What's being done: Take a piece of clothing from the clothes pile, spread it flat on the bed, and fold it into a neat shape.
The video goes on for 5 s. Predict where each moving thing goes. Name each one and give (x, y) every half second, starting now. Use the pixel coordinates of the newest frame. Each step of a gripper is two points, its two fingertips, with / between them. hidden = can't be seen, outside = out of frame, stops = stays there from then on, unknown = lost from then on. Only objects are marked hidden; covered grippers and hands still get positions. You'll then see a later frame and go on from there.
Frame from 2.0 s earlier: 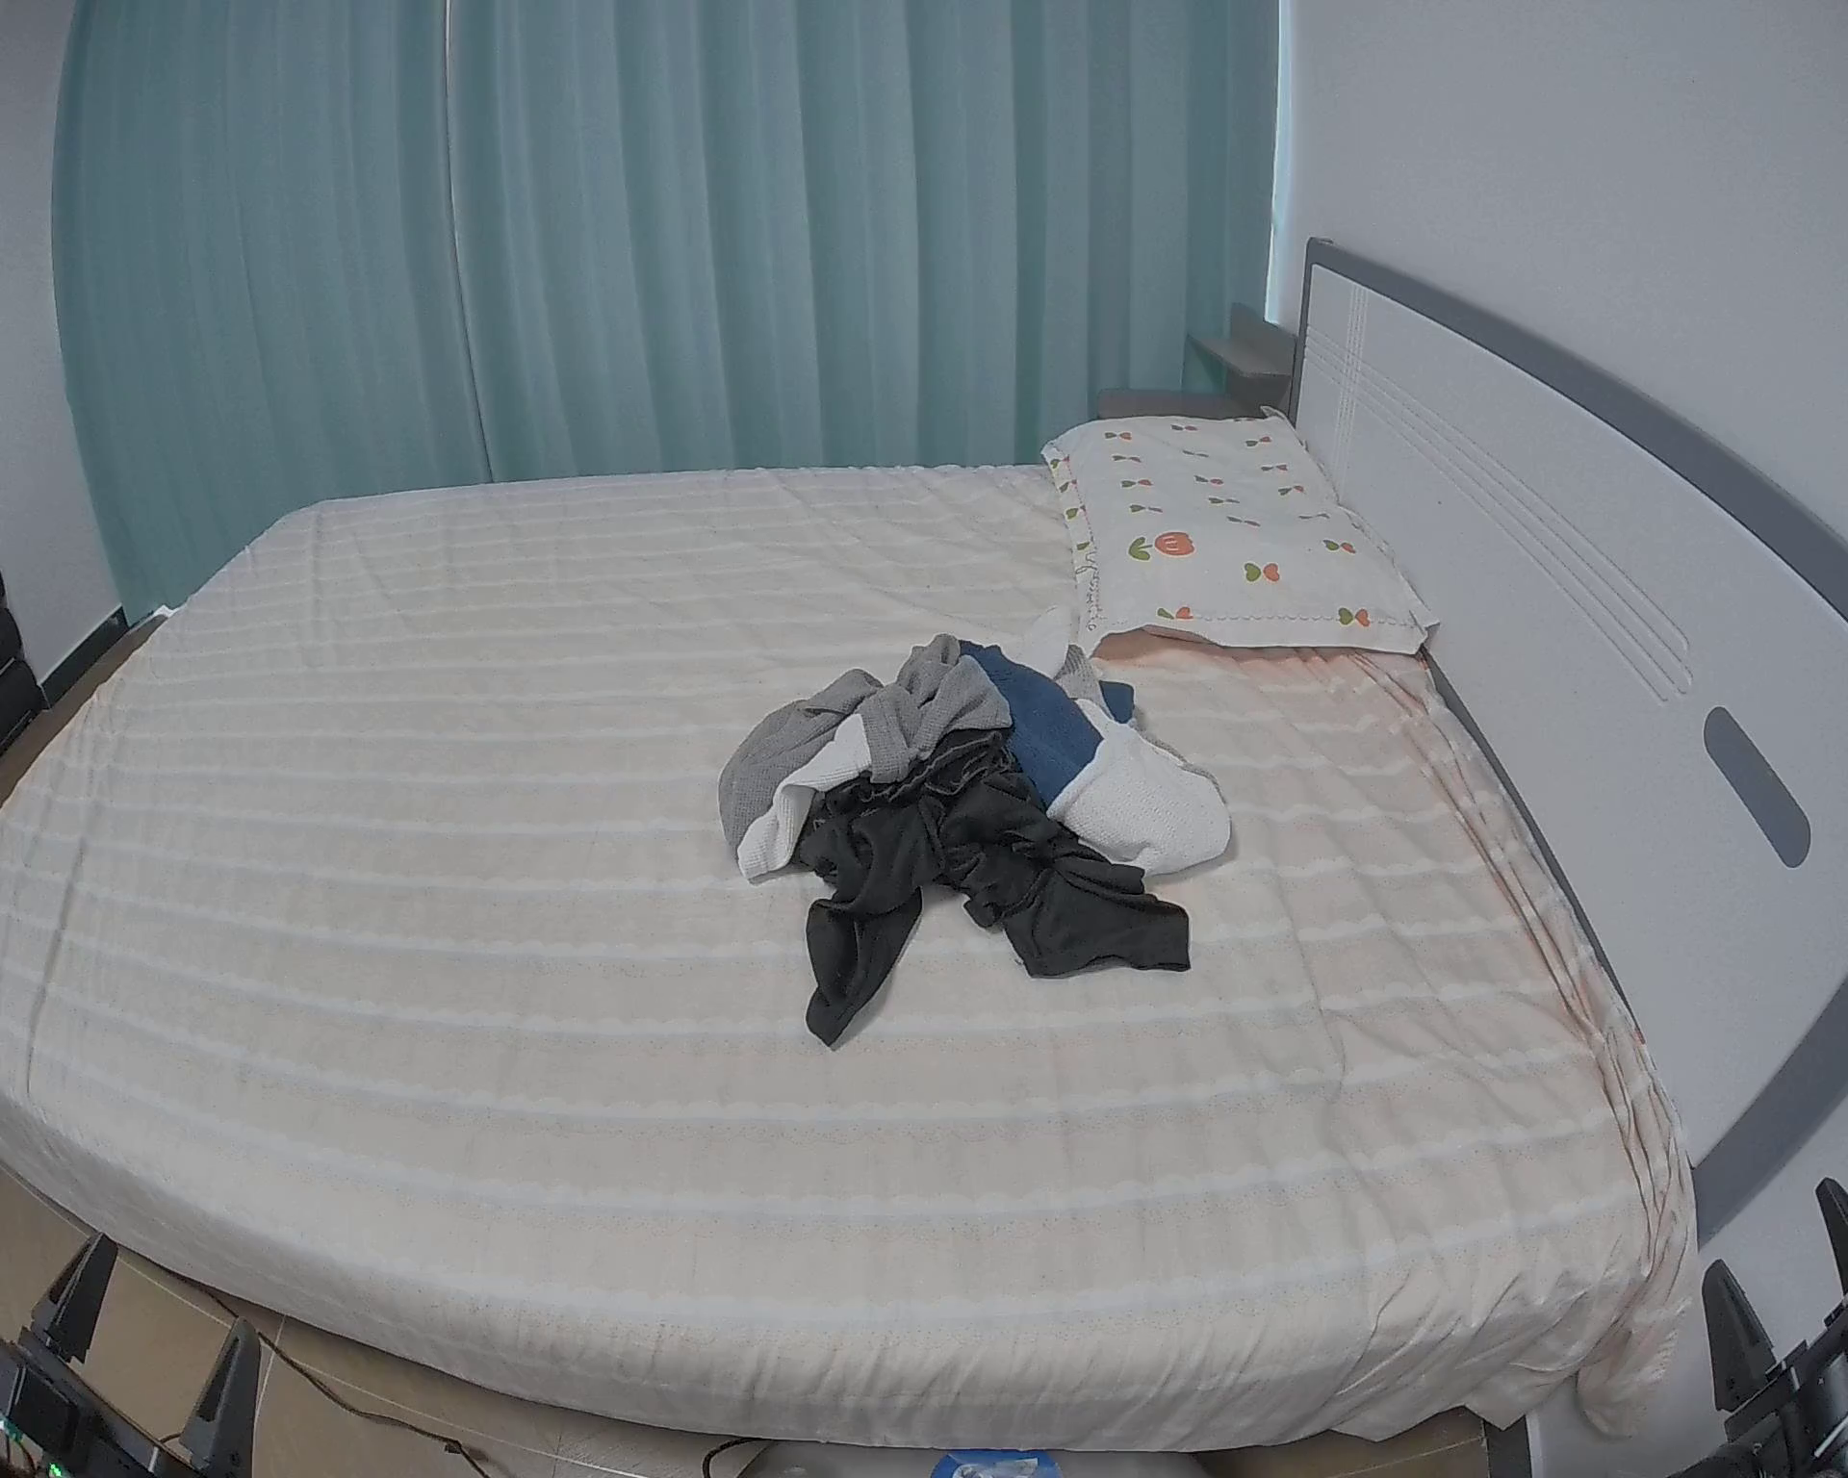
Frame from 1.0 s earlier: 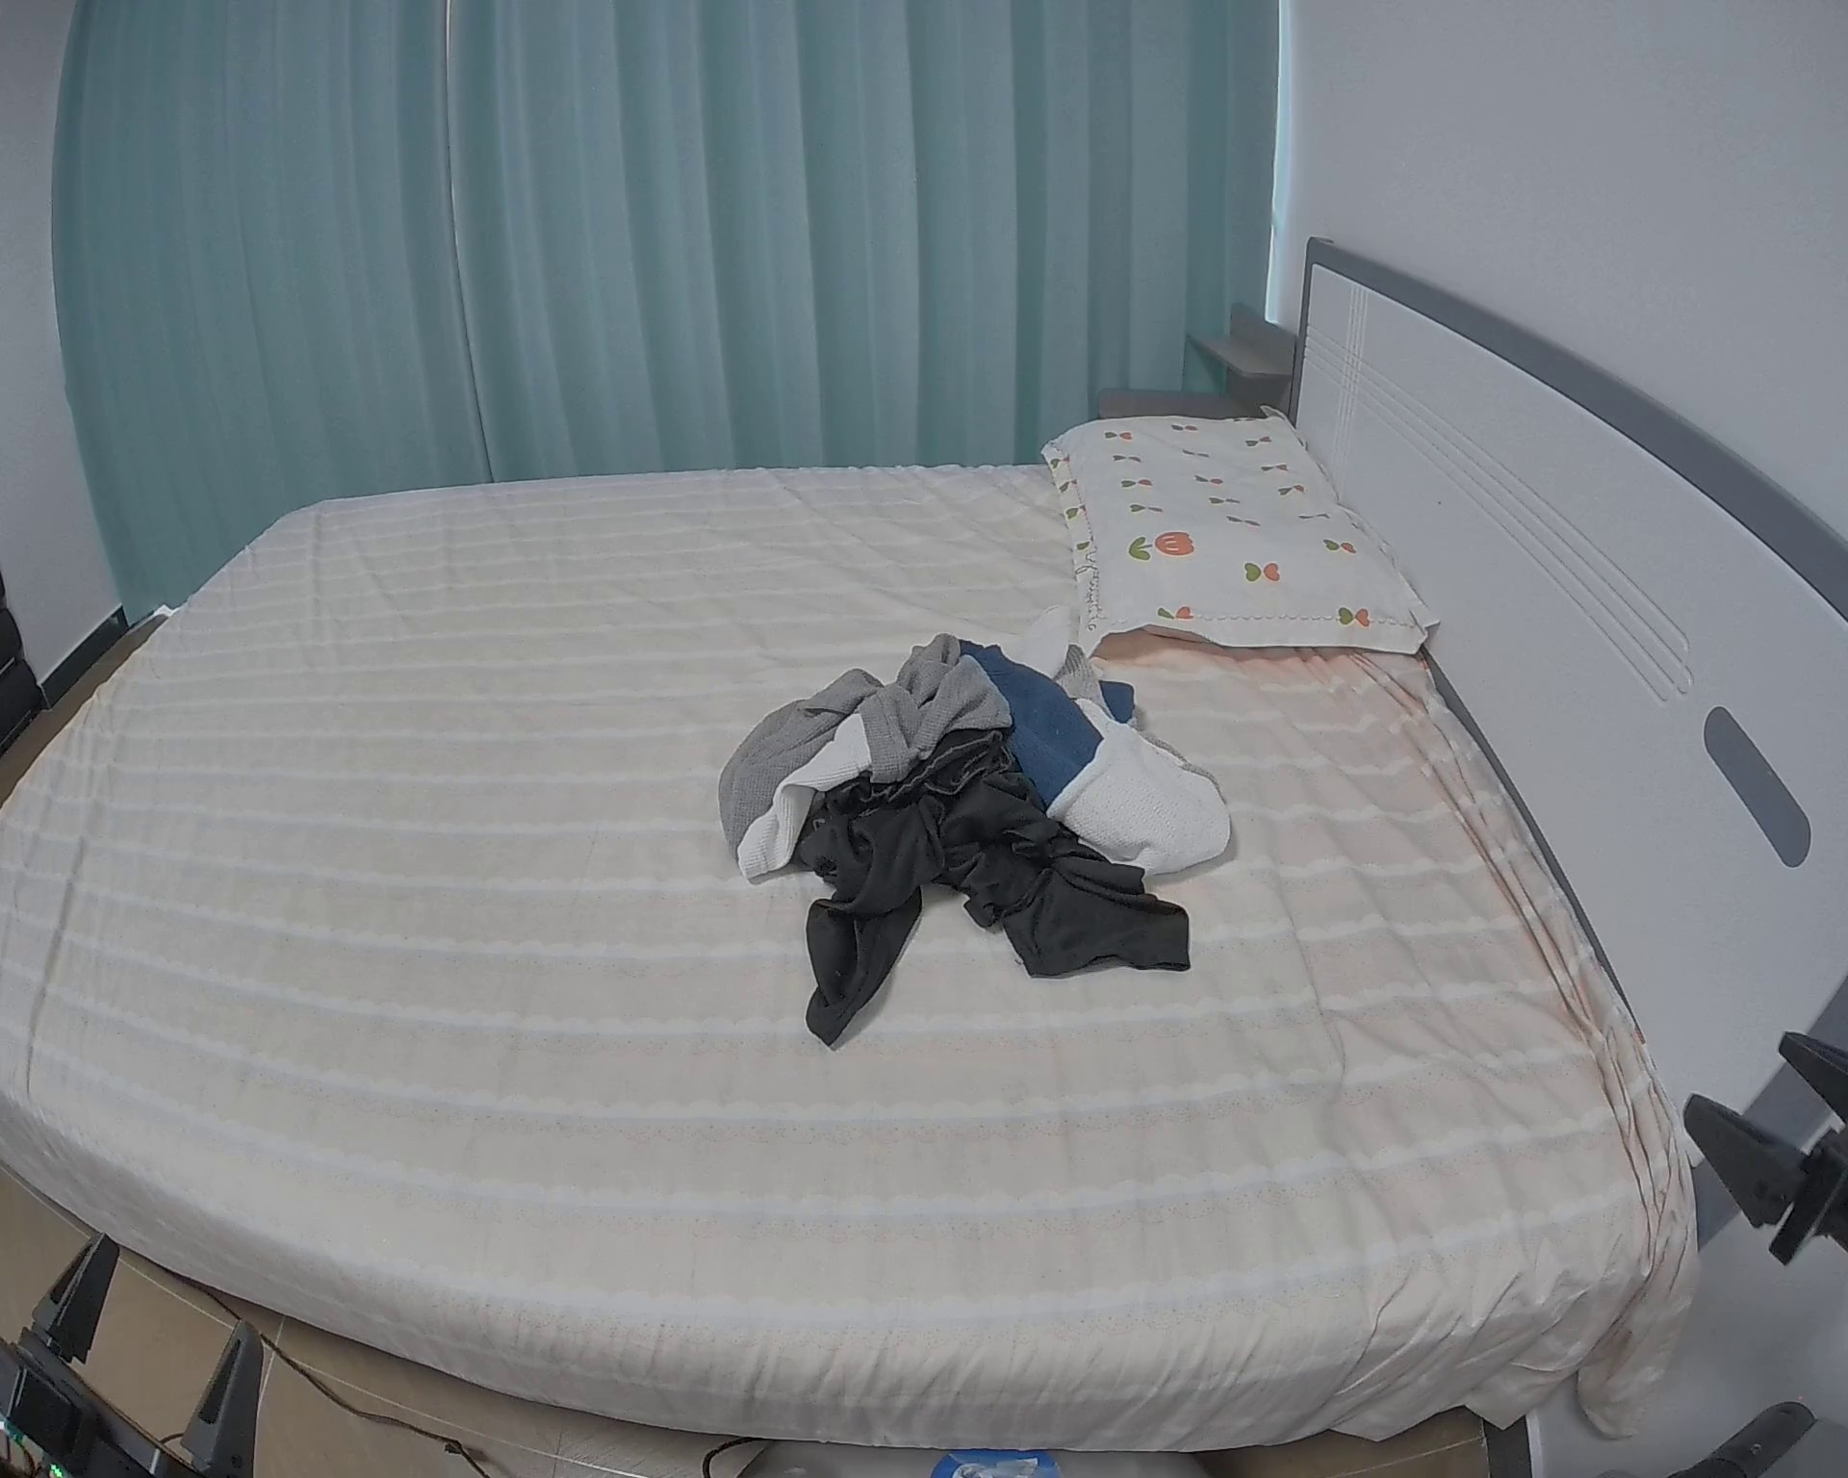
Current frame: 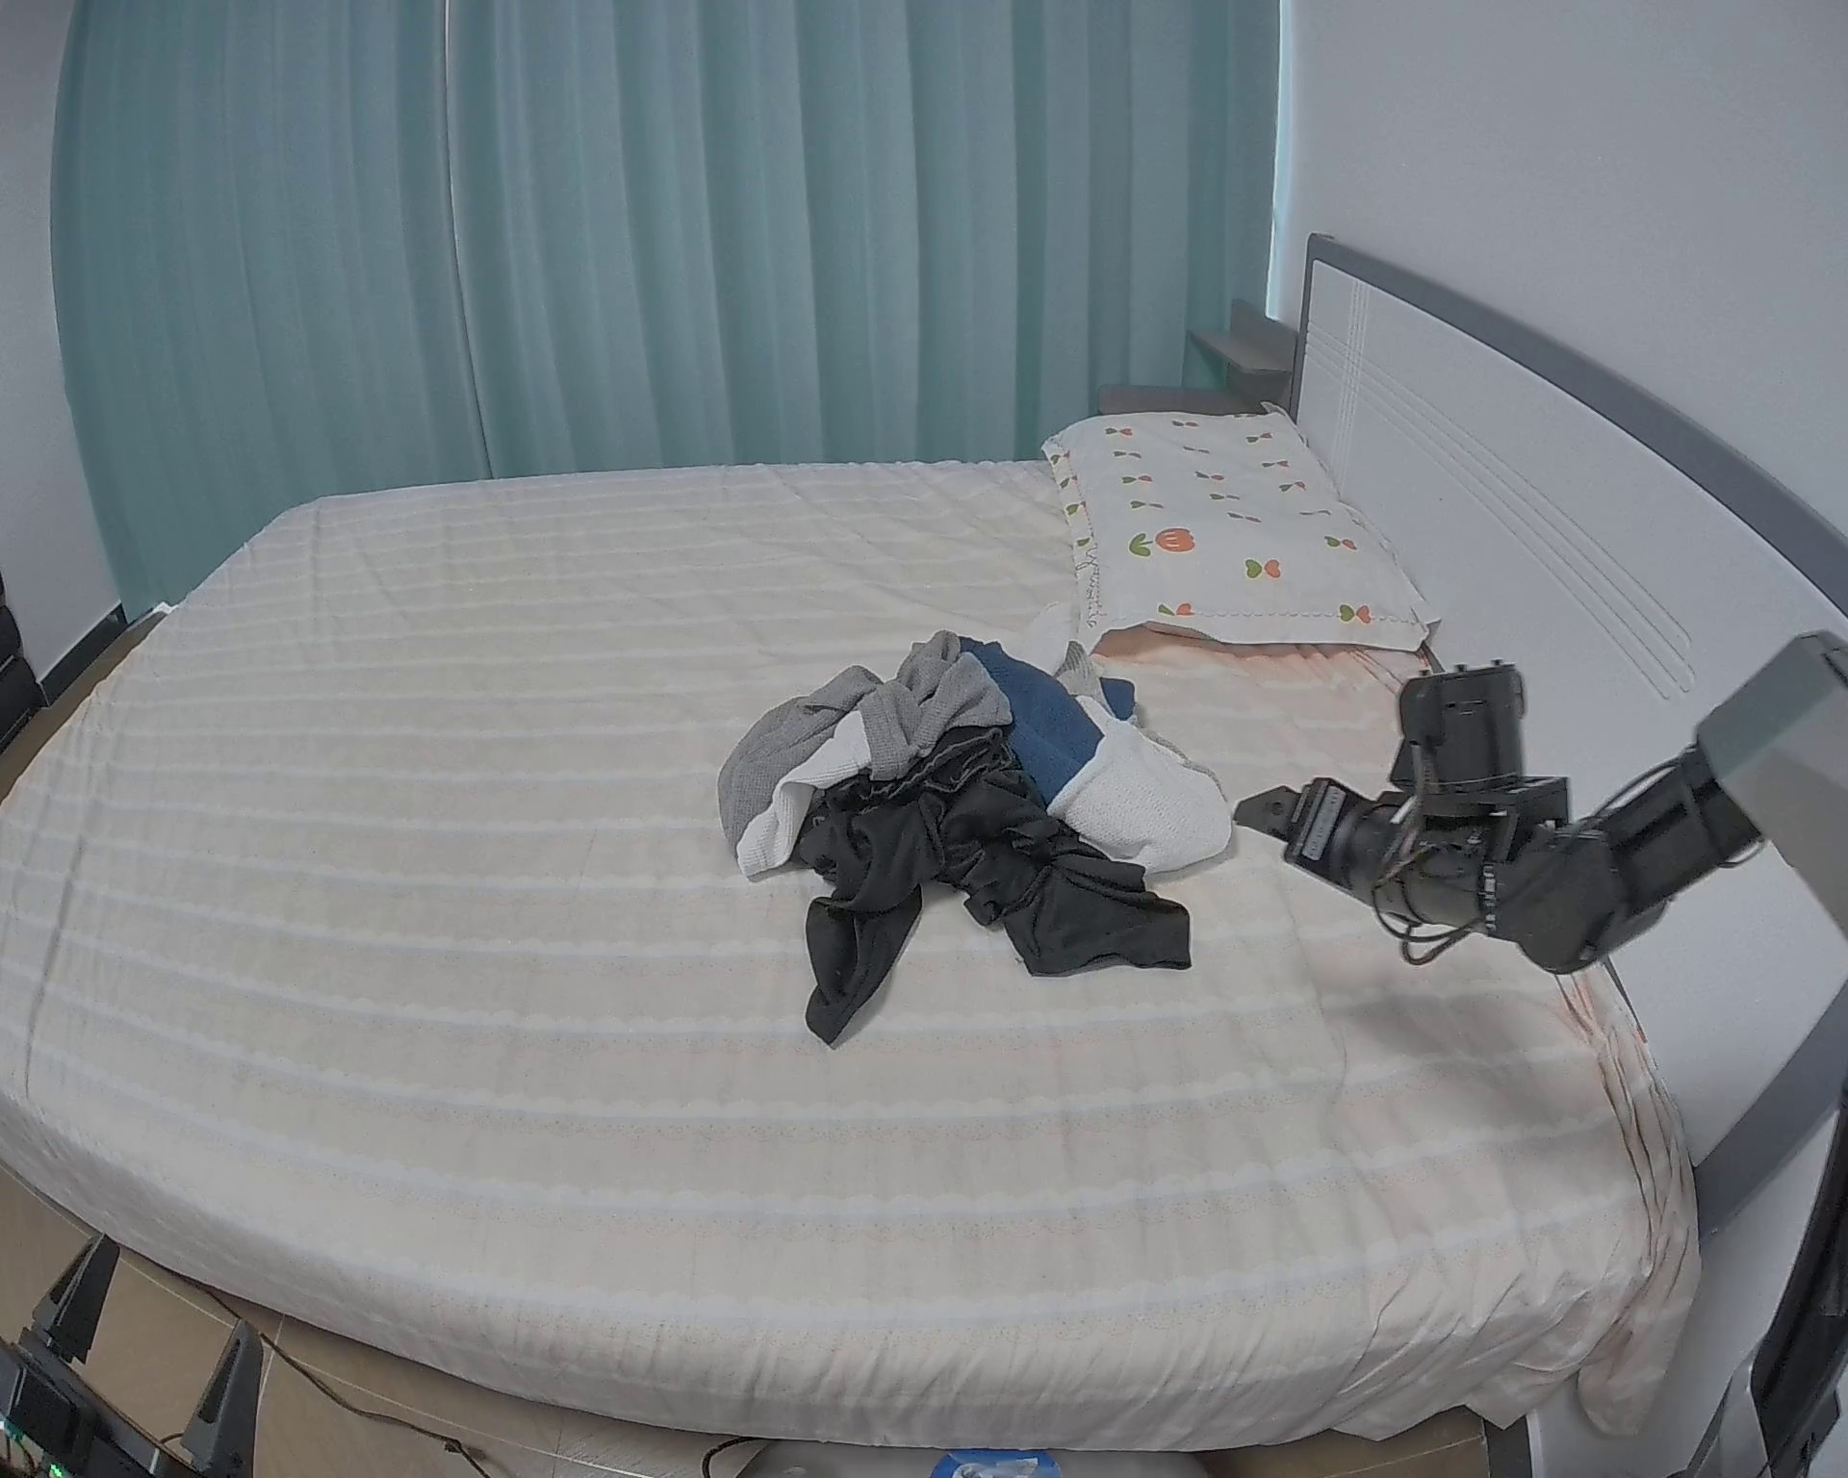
black T-shirt: (976, 880) (976, 880) (977, 881) (982, 885) (987, 888) (1016, 917) (1043, 954) (1057, 976) stops
robot's left gripper: (111, 1239)/(244, 1324) (111, 1239)/(244, 1324) (111, 1239)/(245, 1324) (111, 1239)/(245, 1324) (111, 1239)/(244, 1323) (111, 1239)/(244, 1323) (108, 1237)/(246, 1324) (82, 1125)/(209, 1245) (347, 1130)/(475, 1247) (583, 1086)/(730, 1178) (792, 1005)/(945, 1070)
robot's right gripper: (1247, 806)/(1353, 864) (1119, 897)/(1219, 954) (1093, 892)/(1188, 950) (1118, 918)/(1145, 934) (1147, 951)/(1153, 955) (1186, 988)/(1192, 992) (1286, 937)/(1291, 941) (1273, 972)/(1277, 976) (1245, 996)/(1250, 999) (1247, 981)/(1252, 985) (1247, 935)/(1252, 939)

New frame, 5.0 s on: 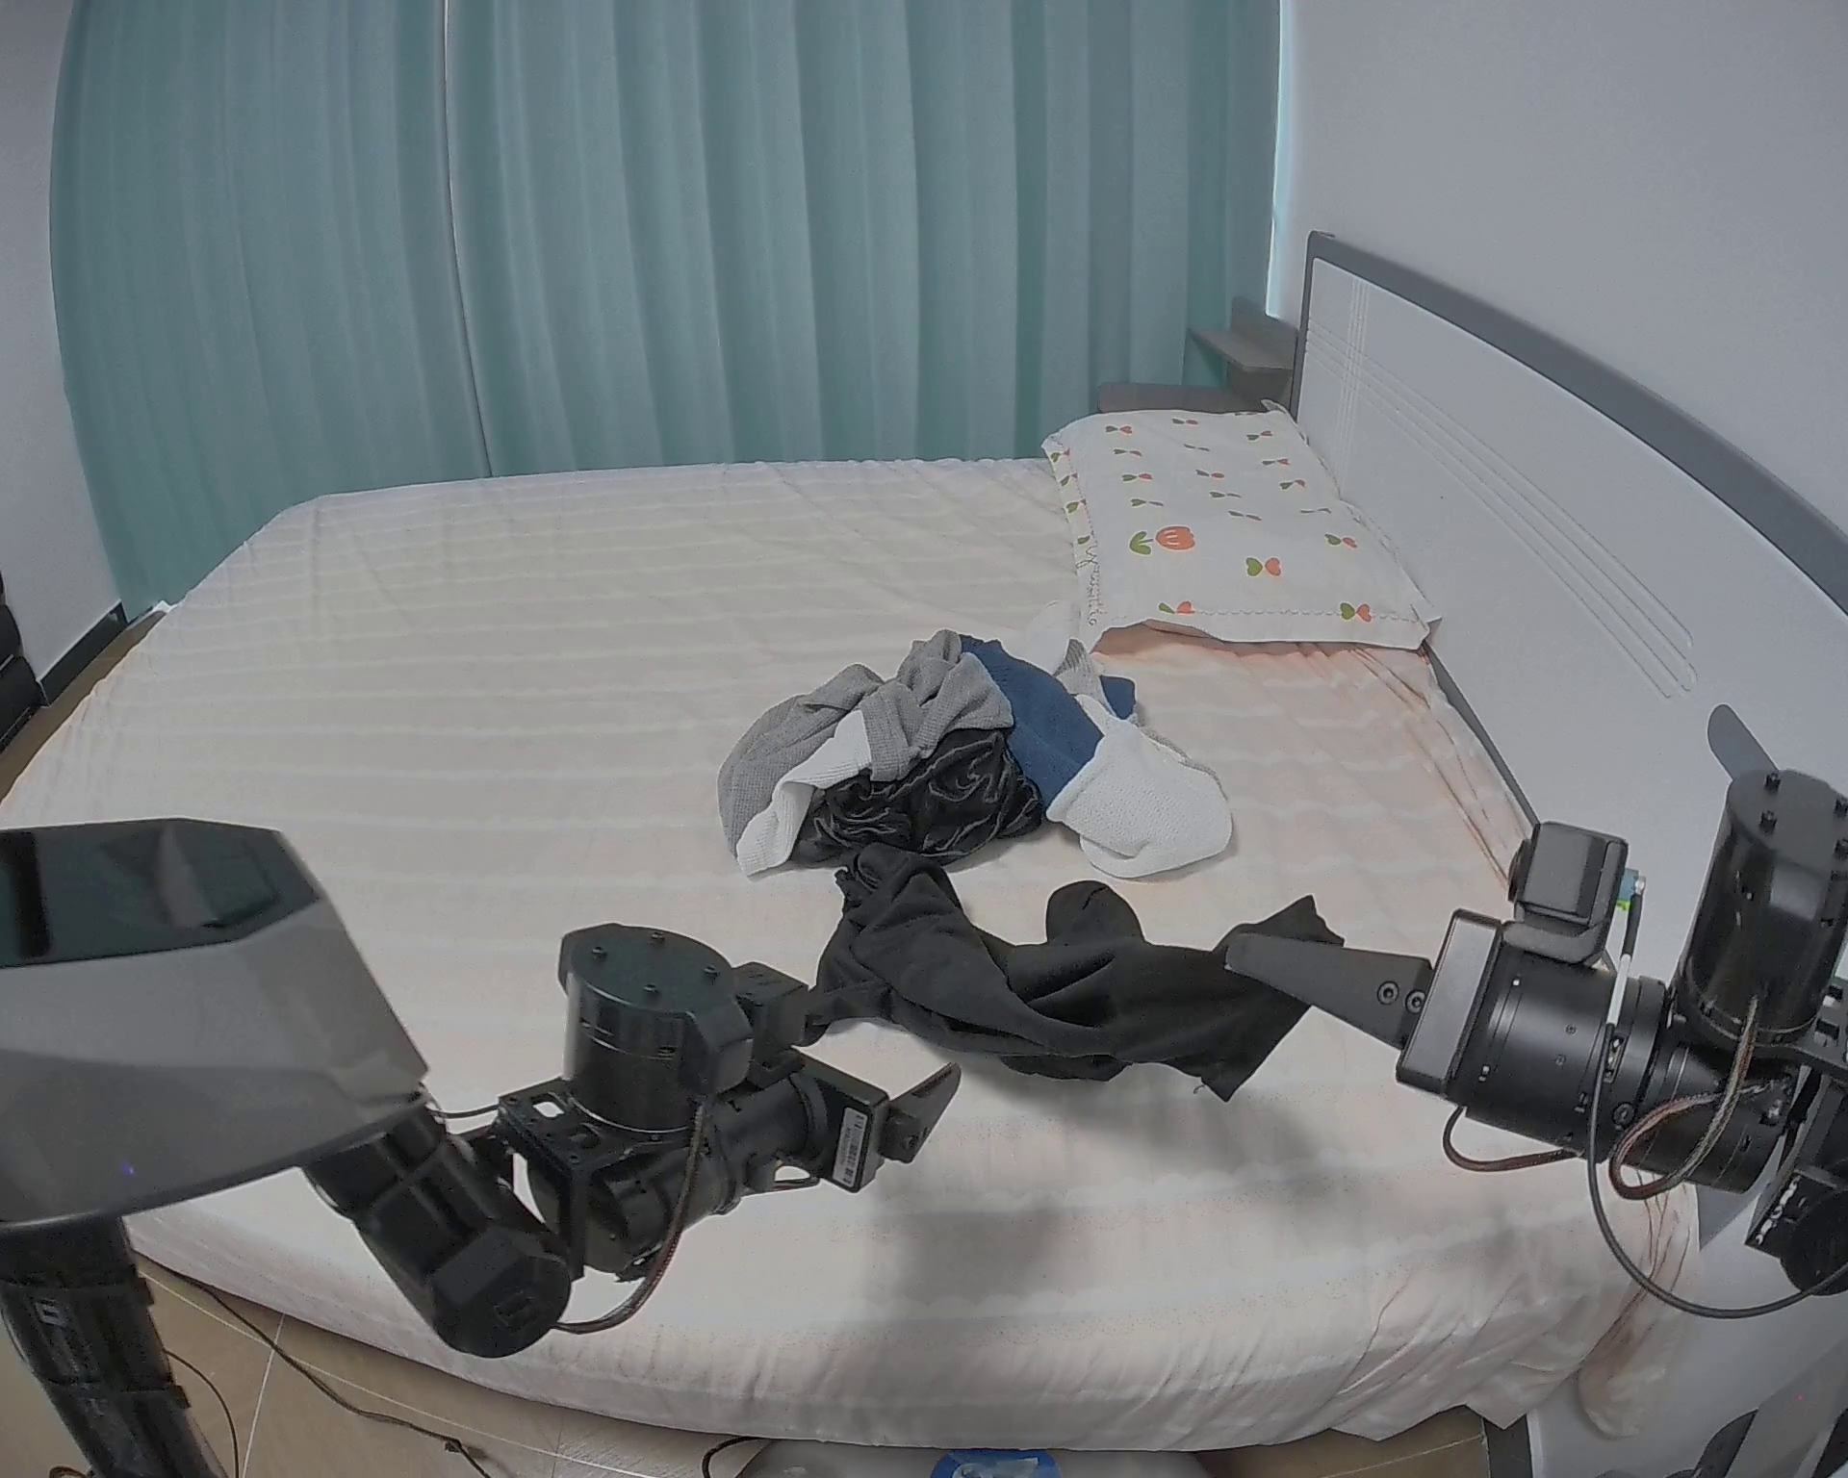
black T-shirt: (1057, 979) (1112, 973) (1149, 924) (1106, 916) (1103, 961) (1091, 944) (1091, 906) (1085, 901) (1080, 899) (1080, 888) (1080, 878)
robot's left gripper: (792, 1005)/(945, 1070) (847, 987)/(990, 1036) (823, 1009)/(959, 1035) (651, 906)/(770, 881) (662, 1040)/(780, 1030) (711, 1102)/(832, 1124) (787, 1061)/(908, 1090) (826, 1076)/(948, 1108) (804, 1058)/(928, 1103) (834, 1055)/(956, 1097) (872, 1069)/(910, 1081)
robot's right gripper: (1247, 935)/(1252, 939) (1250, 776)/(1254, 781) (1289, 592)/(1292, 601) (1307, 597)/(1311, 604) (1282, 631)/(1287, 638) (1267, 587)/(1271, 595) (1262, 510)/(1267, 519) (1247, 501)/(1252, 510) (1231, 498)/(1236, 507) (1215, 453)/(1220, 462) (1215, 439)/(1220, 449)

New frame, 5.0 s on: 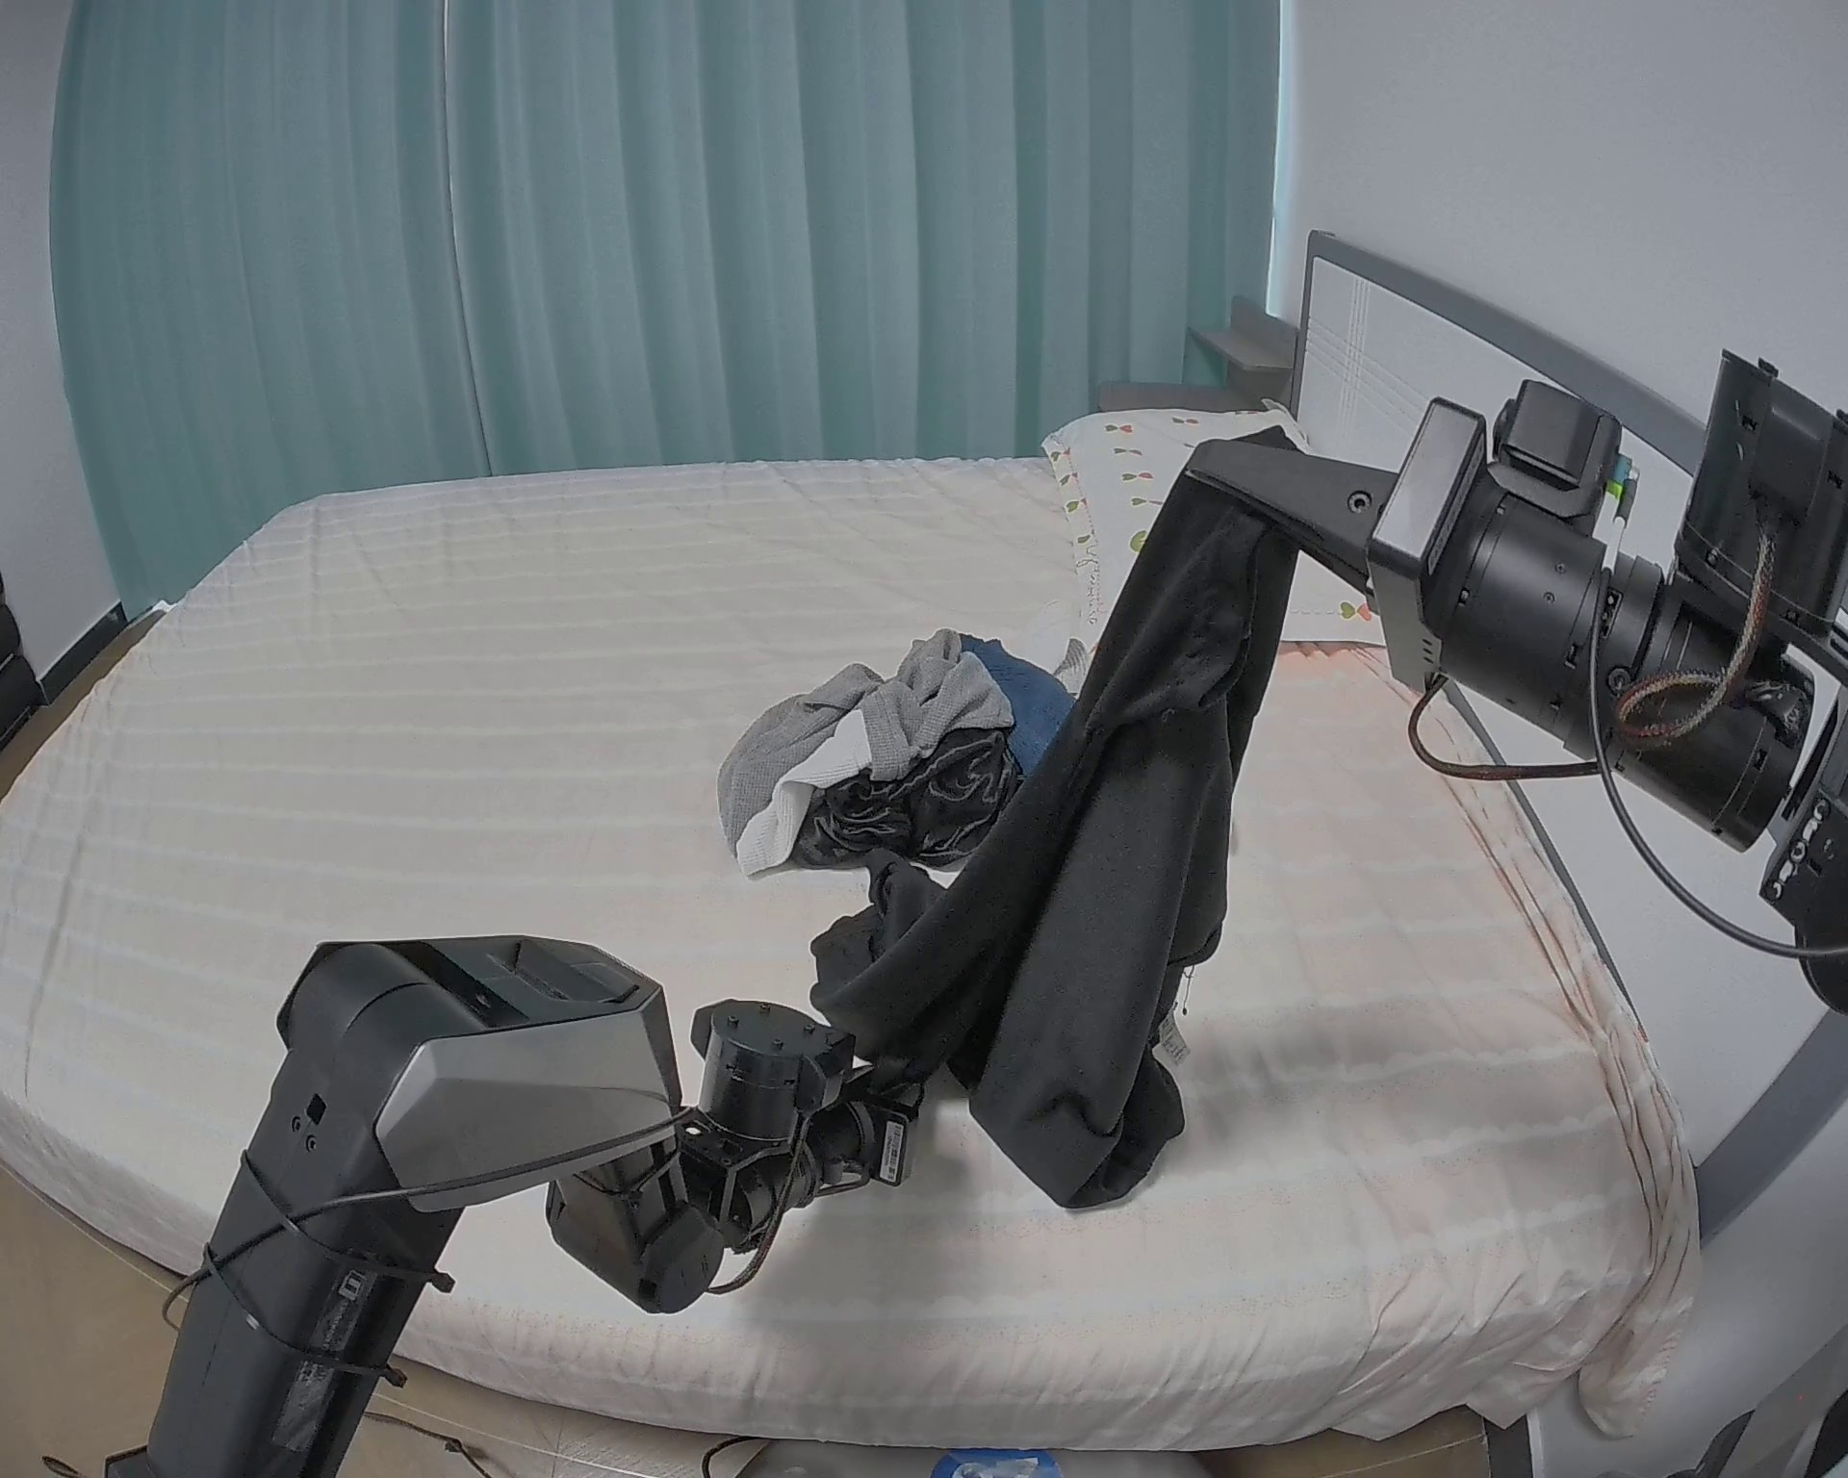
black T-shirt: (1080, 878) (1080, 918) (1080, 958) (1055, 990) (1031, 1022) (1027, 1014) (1034, 1016) (1043, 1019) (1057, 1013) (1077, 1003) (1097, 993)
robot's left gripper: (872, 1069)/(910, 1081) (856, 1063)/(864, 1064) (796, 851)/(804, 849) (662, 658)/(668, 650) (658, 813)/(663, 806) (672, 901)/(677, 894) (679, 899)/(684, 892) (685, 912)/(690, 905) (672, 893)/(677, 886) (656, 869)/(661, 862) (647, 871)/(652, 864)
robot's right gripper: (1215, 439)/(1220, 449) (1231, 511)/(1236, 520) (1223, 614)/(1229, 621) (1297, 579)/(1301, 586) (1310, 707)/(1313, 714) (1290, 712)/(1294, 718) (1315, 780)/(1320, 785) (1338, 775)/(1342, 779) (1352, 764)/(1357, 769) (1380, 719)/(1385, 724) (1384, 667)/(1389, 673)

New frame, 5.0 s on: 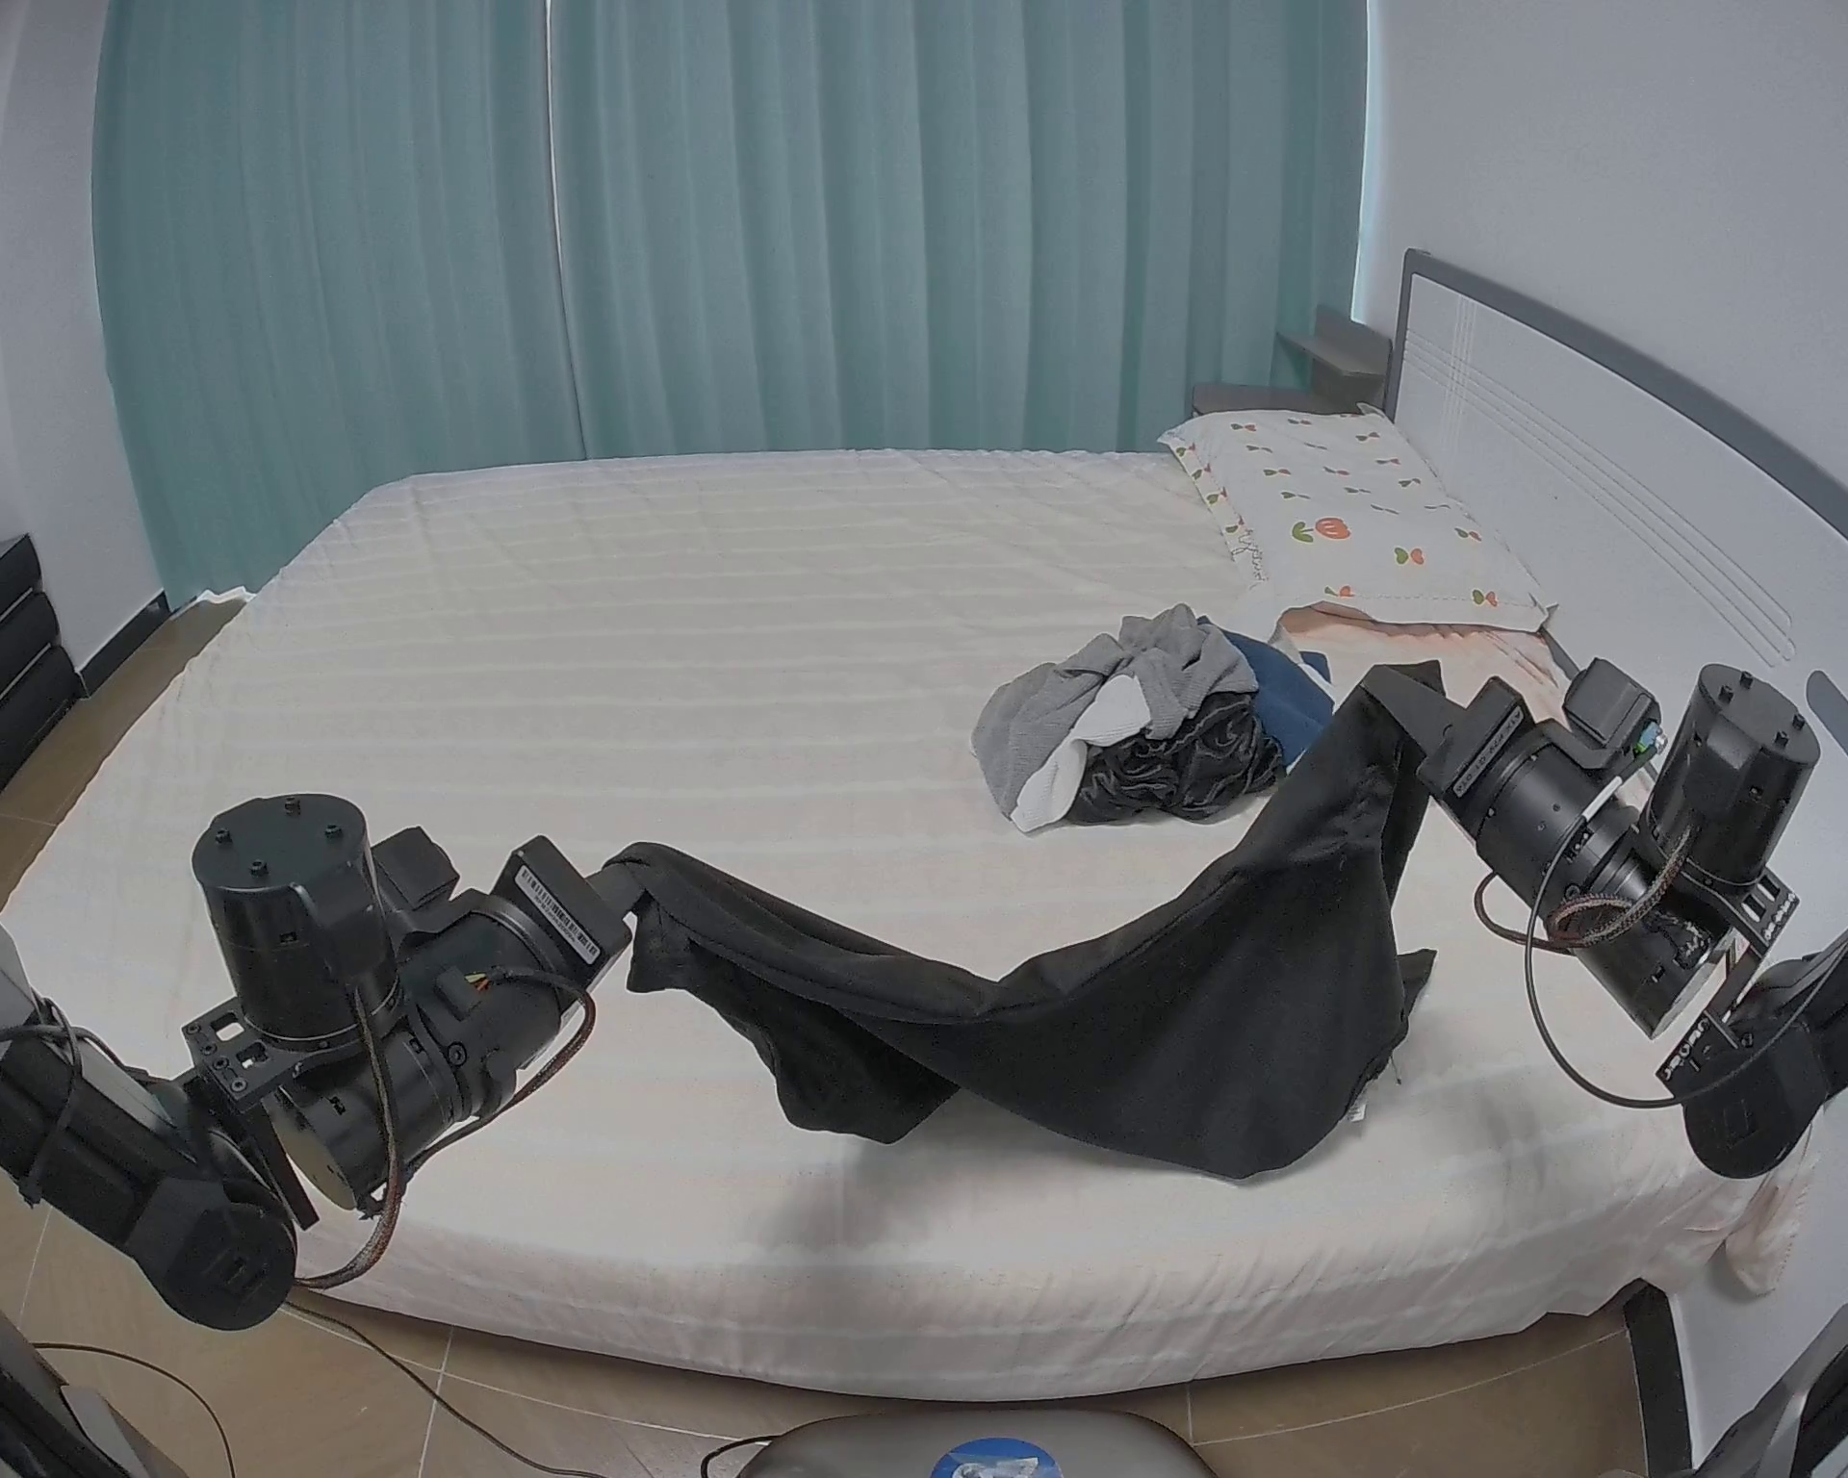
black T-shirt: (1097, 993) (1087, 993) (1076, 993) (1074, 994) (1074, 996) (1074, 986) (1042, 954) (1029, 831) (1043, 813) (1062, 826) (1075, 859)
robot's left gripper: (647, 871)/(652, 864) (638, 860)/(644, 853) (625, 864)/(631, 858) (622, 859)/(628, 853) (631, 871)/(637, 865) (649, 889)/(655, 883) (625, 844)/(631, 838) (537, 635)/(542, 625) (511, 501)/(516, 491) (613, 618)/(618, 609) (667, 649)/(671, 641)
robot's right gripper: (1384, 667)/(1389, 673) (1374, 660)/(1379, 667) (1361, 655)/(1366, 662) (1358, 656)/(1363, 662) (1362, 661)/(1367, 667) (1362, 678)/(1367, 684) (1381, 608)/(1386, 614) (1604, 306)/(1607, 316) (1695, 96)/(1700, 107) (1480, 228)/(1487, 236) (1393, 314)/(1400, 321)

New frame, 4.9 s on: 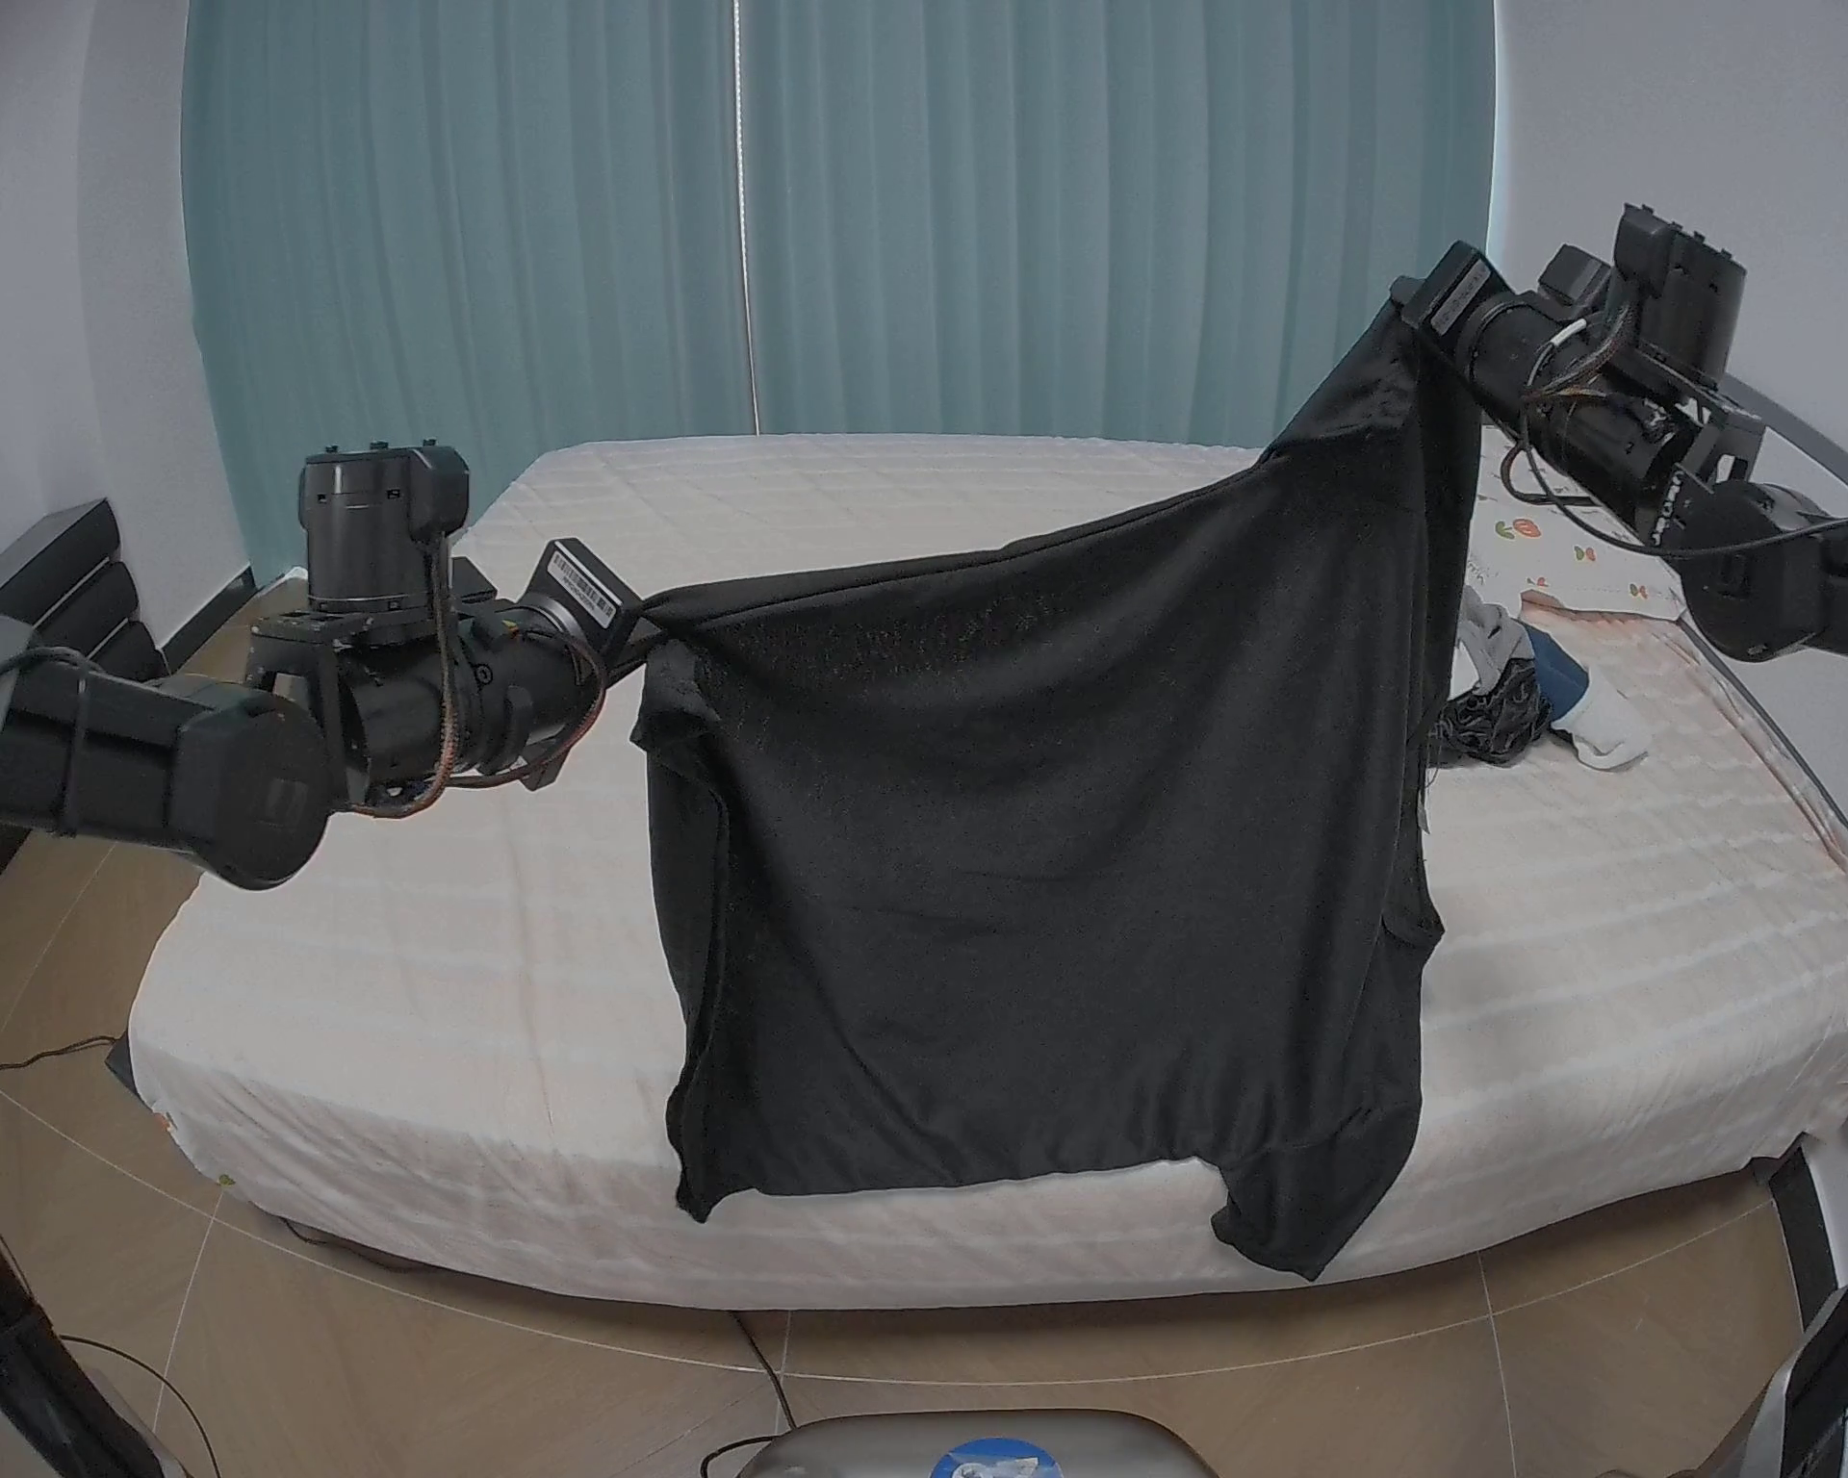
black T-shirt: (1077, 837) (1068, 945) (1063, 1033) (1063, 1080) (1063, 1091) (1063, 1091) (1063, 1076) (1063, 1046) (1019, 1037) (970, 1048) (956, 1054)
robot's left gripper: (654, 641)/(659, 632) (715, 685)/(720, 679) (738, 785)/(742, 780) (711, 887)/(780, 793) (649, 901)/(717, 805) (646, 1005)/(714, 901) (640, 1091)/(701, 983) (638, 1098)/(700, 991) (640, 1099)/(702, 991) (599, 1090)/(669, 991) (563, 1090)/(637, 998)
robot's right gripper: (1408, 287)/(1415, 294) (1351, 418)/(1358, 423) (1300, 585)/(1306, 589) (1242, 713)/(1331, 768) (1293, 798)/(1379, 852) (1356, 920)/(1430, 975) (1423, 991)/(1470, 1054) (1421, 1009)/(1469, 1070) (1416, 1014)/(1463, 1074) (1383, 1028)/(1438, 1083) (1302, 1036)/(1372, 1084)

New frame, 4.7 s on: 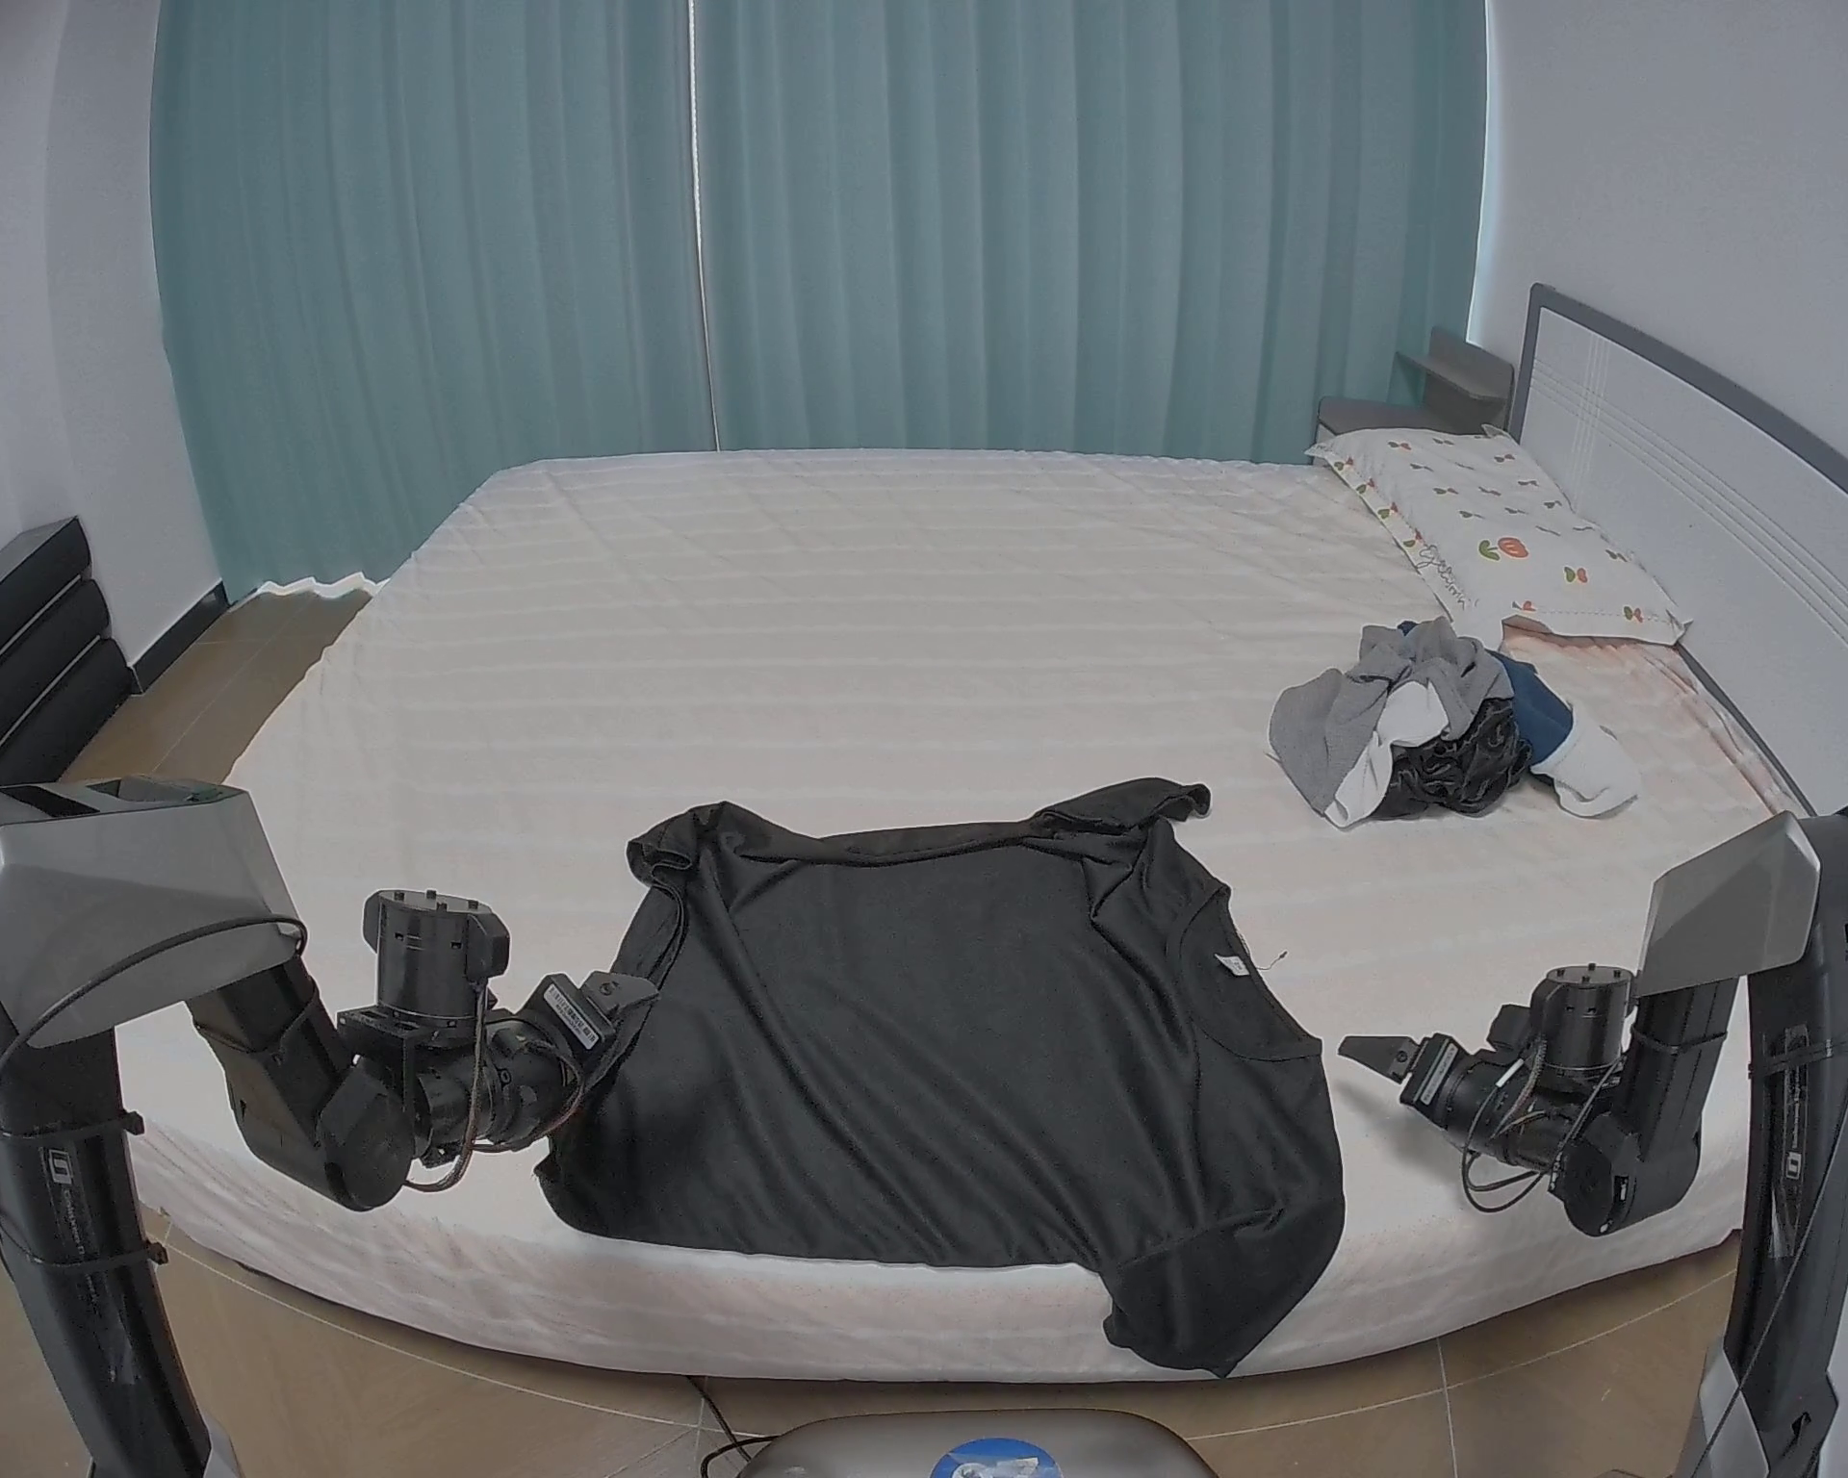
black T-shirt: (956, 1054) (956, 1054) (956, 1054) (964, 1054) (973, 1056) (973, 1056) (972, 1058) (970, 1059) (970, 1059) (969, 1072) (968, 1093)
robot's left gripper: (574, 1084)/(650, 991) (562, 1094)/(636, 1003) (559, 1105)/(633, 1015) (556, 1116)/(637, 1034) (538, 1134)/(626, 1062) (535, 1160)/(632, 1102) (563, 1148)/(569, 1145) (543, 1203)/(549, 1201) (503, 1181)/(603, 1129) (524, 1140)/(613, 1068) (503, 1122)/(589, 1046)
robot's right gripper: (1351, 1036)/(1413, 1088) (1287, 1045)/(1361, 1091) (1326, 1098)/(1330, 1101) (1380, 1137)/(1385, 1139) (1384, 1141)/(1419, 1151) (1355, 1137)/(1435, 1165) (1351, 1143)/(1431, 1171) (1349, 1145)/(1430, 1174) (1352, 1132)/(1428, 1169) (1416, 1007)/(1477, 1067) (1402, 1017)/(1460, 1077)

